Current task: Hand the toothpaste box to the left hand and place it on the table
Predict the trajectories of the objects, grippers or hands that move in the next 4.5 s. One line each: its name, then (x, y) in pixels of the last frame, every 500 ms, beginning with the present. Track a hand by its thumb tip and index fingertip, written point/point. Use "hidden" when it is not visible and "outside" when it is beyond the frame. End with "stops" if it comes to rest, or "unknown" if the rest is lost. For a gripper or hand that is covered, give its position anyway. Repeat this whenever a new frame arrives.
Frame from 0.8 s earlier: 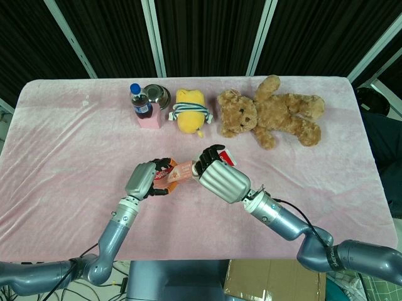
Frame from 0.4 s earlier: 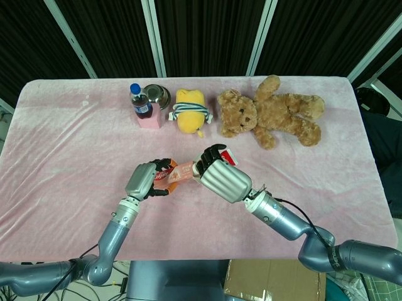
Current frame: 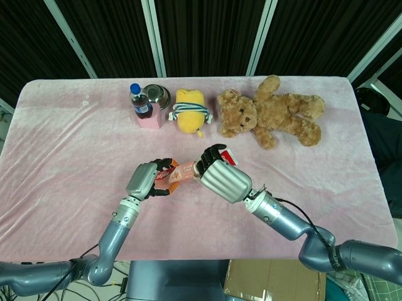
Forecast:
pink Colgate toothpaste box: (175, 174) (176, 174) (179, 174) (185, 172) (185, 169) (180, 167) (166, 170) (153, 175) (147, 180) (146, 181)
red and white toothpaste tube: (212, 163) (212, 163) (210, 164) (205, 163) (192, 166) (182, 167) (166, 170) (153, 176) hidden hidden
left robot hand: (178, 183)/(178, 164) (179, 183)/(179, 164) (183, 183)/(182, 165) (188, 181)/(186, 162) (186, 177)/(184, 158) (179, 176)/(177, 157) (161, 178)/(161, 162) (148, 183)/(149, 167) (143, 189)/(147, 161) (127, 198)/(131, 158)
right robot hand: (202, 172)/(198, 167) (202, 173)/(198, 168) (200, 174)/(196, 168) (197, 175)/(183, 158) (205, 171)/(186, 144) (223, 161)/(205, 127) (238, 158)/(222, 122) (245, 160)/(229, 124) (252, 162)/(236, 125) (290, 179)/(281, 139)

